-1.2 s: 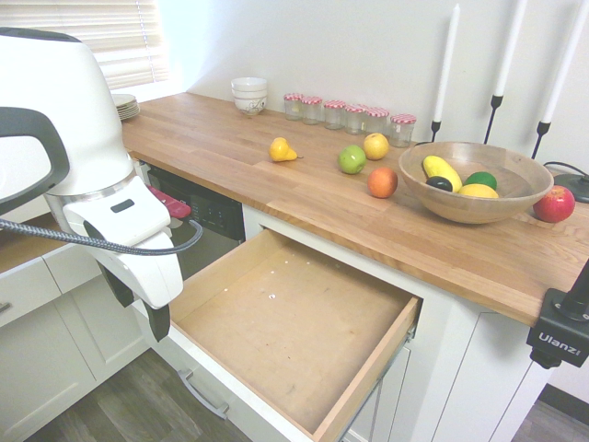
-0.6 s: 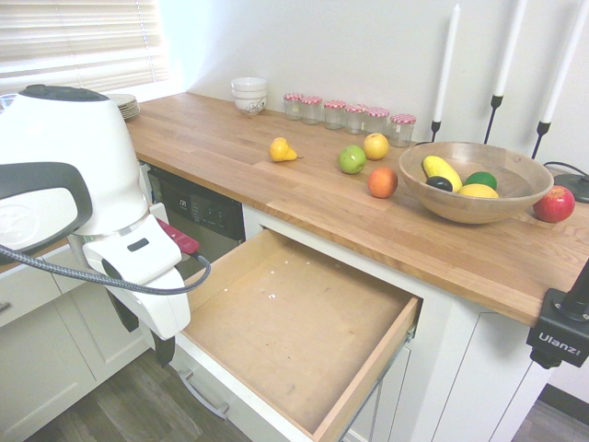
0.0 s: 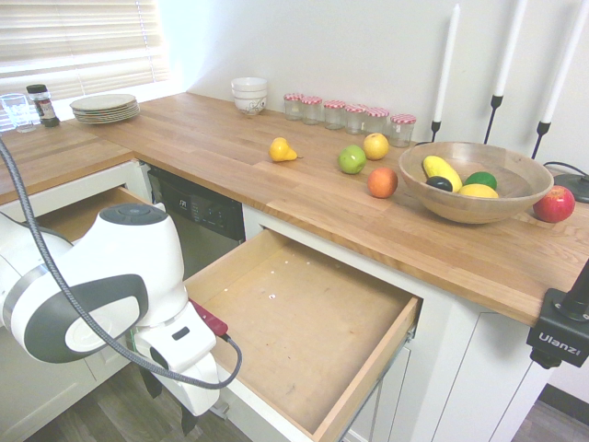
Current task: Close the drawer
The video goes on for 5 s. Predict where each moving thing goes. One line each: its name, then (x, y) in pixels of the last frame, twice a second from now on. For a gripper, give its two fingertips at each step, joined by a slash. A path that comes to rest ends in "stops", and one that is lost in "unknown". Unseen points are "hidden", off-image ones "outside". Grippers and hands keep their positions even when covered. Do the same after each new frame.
wooden drawer with white front: (275, 333) (275, 333) (275, 333) (275, 333) (275, 333) (275, 333) (283, 327) (298, 315) (316, 300) (332, 284) (338, 277)
gripper: (203, 415)/(172, 388) outside/(172, 419) outside/(174, 424) outside/(177, 425) (192, 438)/(182, 429) (196, 429)/(196, 428) (219, 403)/(219, 403) (244, 377)/(244, 377) (265, 344)/(265, 344) (293, 320)/(293, 320) (306, 303)/(306, 303)

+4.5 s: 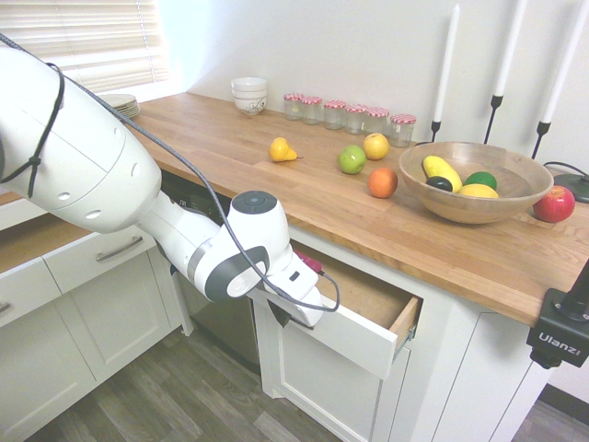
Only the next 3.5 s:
wooden drawer with white front: (332, 284) (338, 277) (344, 269) (348, 265) stops
gripper: (293, 320)/(293, 320) (306, 303)/(306, 303) (314, 292)/(314, 292) (318, 288)/(318, 288) (310, 309)/(310, 309) (294, 304)/(294, 304) (253, 313)/(253, 313) (231, 335)/(227, 332)

